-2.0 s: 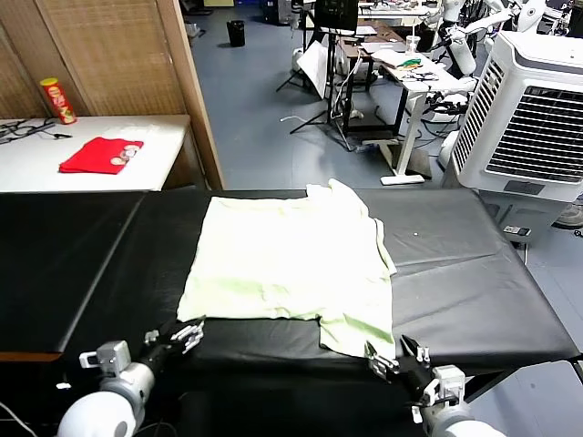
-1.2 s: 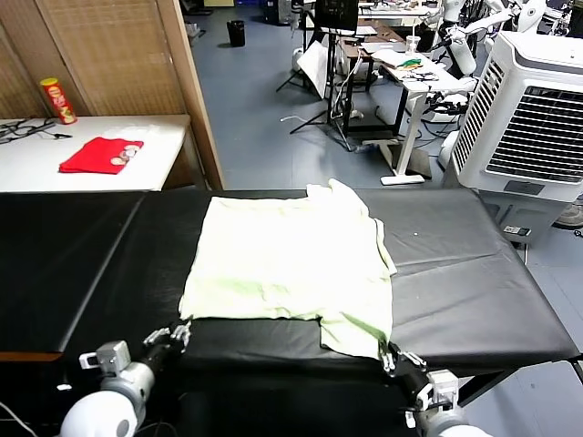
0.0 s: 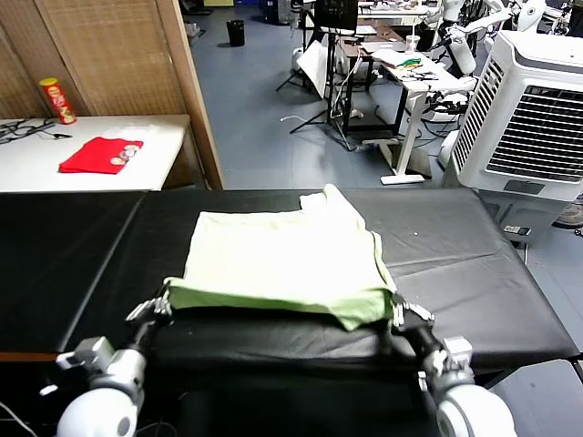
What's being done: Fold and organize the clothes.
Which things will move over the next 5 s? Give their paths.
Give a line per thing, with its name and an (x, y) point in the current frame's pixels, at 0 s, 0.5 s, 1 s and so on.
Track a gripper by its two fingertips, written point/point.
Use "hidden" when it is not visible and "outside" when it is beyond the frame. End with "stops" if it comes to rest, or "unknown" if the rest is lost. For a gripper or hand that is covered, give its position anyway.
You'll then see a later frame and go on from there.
light green shirt: (288, 259) (288, 255) (288, 255) (288, 255) (287, 259) (284, 281) (282, 290) stops
robot's left gripper: (171, 282)/(174, 281) (177, 272)/(180, 272) (167, 281)/(188, 277) (170, 300)/(201, 294) (183, 304)/(186, 303) (169, 331)/(172, 331) (140, 332)/(178, 331) (162, 263)/(195, 261) (186, 238)/(214, 235) (187, 239)/(209, 237) (200, 237)/(202, 237)
robot's right gripper: (384, 271)/(382, 272) (369, 252)/(366, 253) (391, 264)/(362, 272) (391, 290)/(369, 296) (385, 301)/(382, 302) (394, 332)/(391, 333) (412, 305)/(376, 313) (397, 225)/(365, 229) (369, 211)/(342, 213) (355, 220)/(339, 221) (348, 214)/(346, 214)

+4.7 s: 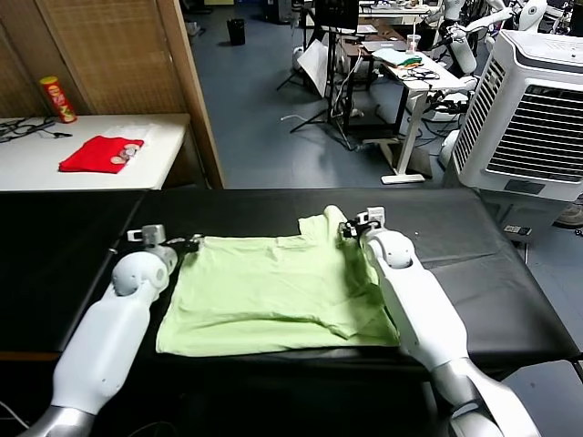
light green shirt: (281, 290) (281, 294) (280, 297) (279, 302) (279, 307) (278, 313) (277, 315) stops
robot's left gripper: (197, 238)/(206, 238) (194, 235)/(196, 235) (176, 248)/(178, 248) (167, 287)/(170, 288) (165, 310)/(168, 310) (152, 309)/(179, 309) (155, 284)/(187, 282) (168, 295)/(186, 292) (169, 288)/(172, 288) (149, 288)/(176, 286) (153, 319)/(181, 313)
robot's right gripper: (347, 220)/(343, 220) (348, 212)/(346, 212) (368, 235)/(366, 235) (369, 270)/(366, 270) (368, 292)/(365, 293) (396, 267)/(365, 274) (379, 254)/(351, 259) (367, 260)/(357, 262) (367, 266)/(364, 267) (394, 263)/(364, 266) (396, 261)/(362, 266)

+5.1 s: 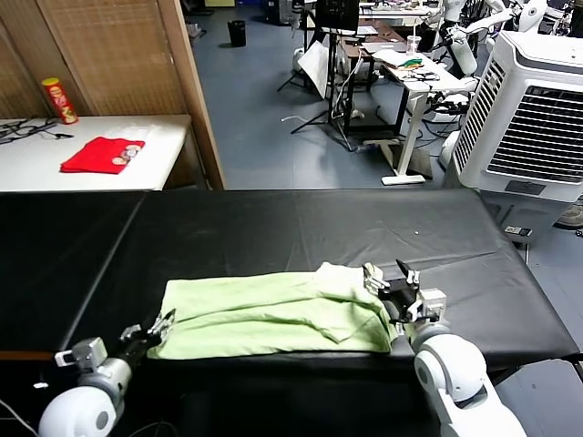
light green shirt: (272, 314) (258, 312) (249, 311) (242, 309) (245, 309) (251, 309) (251, 309) (251, 309) (251, 309) (234, 307) (171, 301)
robot's left gripper: (157, 320)/(179, 315) (167, 318)/(170, 317) (89, 299)/(94, 299) (172, 303)/(176, 303) (271, 290)/(275, 290) (290, 290)/(307, 290) (232, 280)/(264, 280) (189, 303)/(219, 296) (194, 310)/(212, 295) (198, 300)/(200, 299) (96, 282)/(100, 282)
robot's right gripper: (395, 261)/(361, 266) (394, 263)/(360, 267) (395, 262)/(361, 267) (401, 269)/(366, 273) (404, 272)/(369, 275) (393, 272)/(358, 276) (337, 270)/(306, 282) (337, 269)/(306, 285) (339, 266)/(306, 279) (344, 266)/(311, 279) (347, 269)/(313, 281)

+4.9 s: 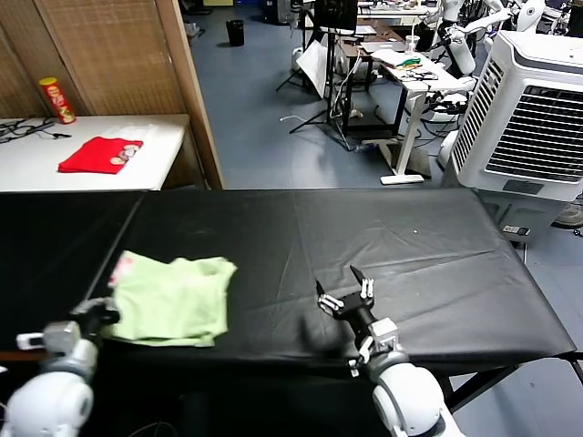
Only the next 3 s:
light green shirt: (168, 302) (186, 294) (204, 287) (248, 297) (256, 300) (268, 299) (282, 298)
robot's left gripper: (124, 290)/(128, 289) (105, 269)/(109, 269) (232, 273)/(235, 272) (283, 276)/(290, 275) (264, 278)/(296, 276) (233, 282)/(263, 278) (191, 290)/(225, 288)
robot's right gripper: (348, 269)/(314, 281) (349, 270)/(315, 283) (358, 274)/(324, 286) (348, 277)/(315, 289) (324, 296)/(293, 303) (312, 300)/(305, 301) (355, 282)/(340, 289)

